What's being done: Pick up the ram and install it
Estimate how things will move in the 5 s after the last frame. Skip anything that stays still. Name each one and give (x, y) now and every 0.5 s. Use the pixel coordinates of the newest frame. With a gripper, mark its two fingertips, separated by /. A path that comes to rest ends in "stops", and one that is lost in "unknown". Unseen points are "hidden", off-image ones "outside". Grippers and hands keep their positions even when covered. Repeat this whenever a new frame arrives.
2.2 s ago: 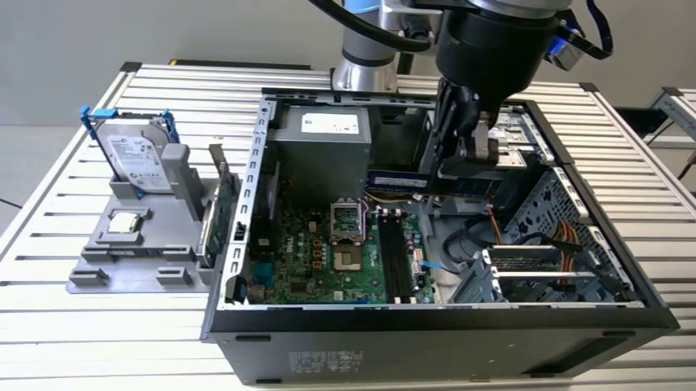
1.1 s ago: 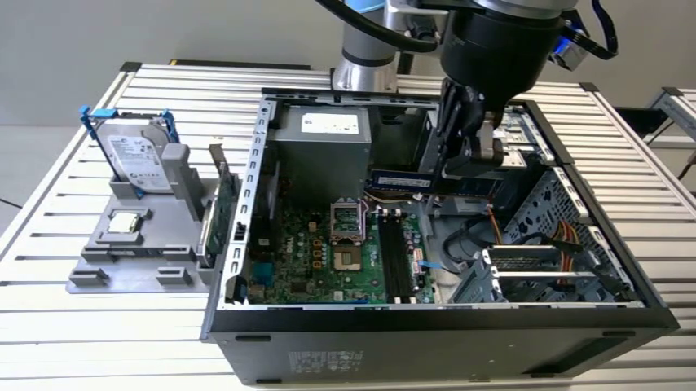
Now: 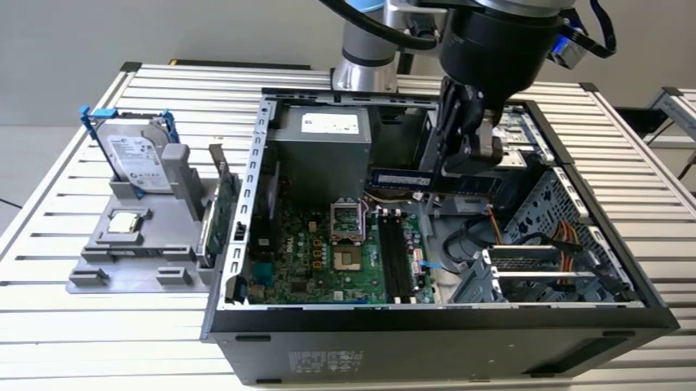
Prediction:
blue RAM stick: (436, 182) (433, 176) (431, 171) (430, 168) stops
gripper: (440, 184)/(440, 184) (439, 178)/(439, 178) (437, 172)/(437, 172) (436, 168)/(436, 168) stops

